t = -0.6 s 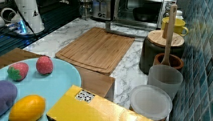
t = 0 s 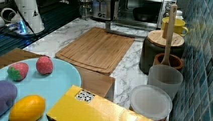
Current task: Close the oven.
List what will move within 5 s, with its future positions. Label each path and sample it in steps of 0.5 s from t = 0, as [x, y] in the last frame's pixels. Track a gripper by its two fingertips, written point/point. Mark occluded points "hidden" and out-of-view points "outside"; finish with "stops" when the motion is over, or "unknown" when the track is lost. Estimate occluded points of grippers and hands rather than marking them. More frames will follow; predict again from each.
glass toaster oven door: [131, 29] [131, 29] [131, 29] [131, 29] [131, 29] [131, 29] [131, 29] [131, 29] [132, 27] [133, 21] [135, 16]
robot gripper: outside outside outside [121, 25]/[123, 26] [122, 28]/[124, 28] [122, 30]/[125, 31] [123, 31]/[125, 31] [124, 31]/[126, 31] [125, 27]/[127, 28] [126, 20]/[129, 21] [131, 10]/[134, 10]

